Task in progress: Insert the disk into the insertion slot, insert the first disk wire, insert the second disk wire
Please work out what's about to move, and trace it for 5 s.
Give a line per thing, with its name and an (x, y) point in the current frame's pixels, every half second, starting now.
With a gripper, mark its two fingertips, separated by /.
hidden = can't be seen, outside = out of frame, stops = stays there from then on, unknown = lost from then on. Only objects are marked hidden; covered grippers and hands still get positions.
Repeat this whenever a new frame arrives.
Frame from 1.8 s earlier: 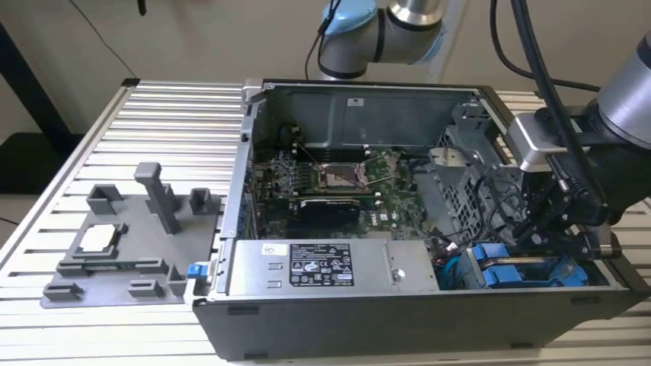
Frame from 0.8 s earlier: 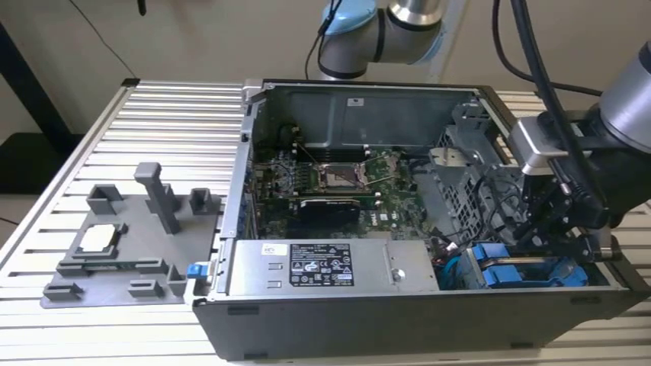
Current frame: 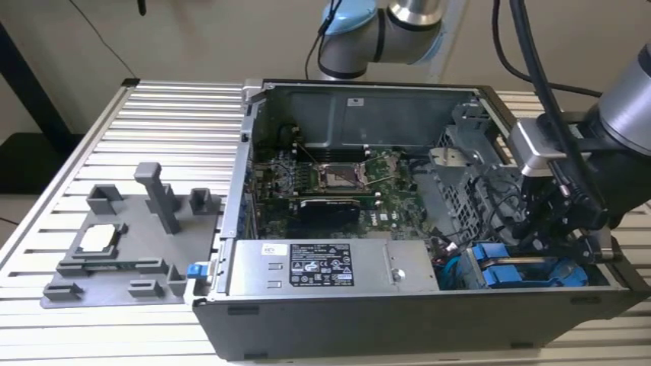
black disk cable: (489, 206) (486, 203) (484, 200) (482, 197) (479, 198) (478, 199) (481, 201) (486, 203) (490, 206) stops
gripper: (523, 236)/(528, 246) (527, 229)/(532, 240) (528, 228)/(533, 239) (526, 221)/(531, 232) (517, 221)/(519, 225) (520, 222)/(522, 226) (522, 225)/(524, 229) (524, 230)/(526, 235) (529, 235)/(531, 240) stops

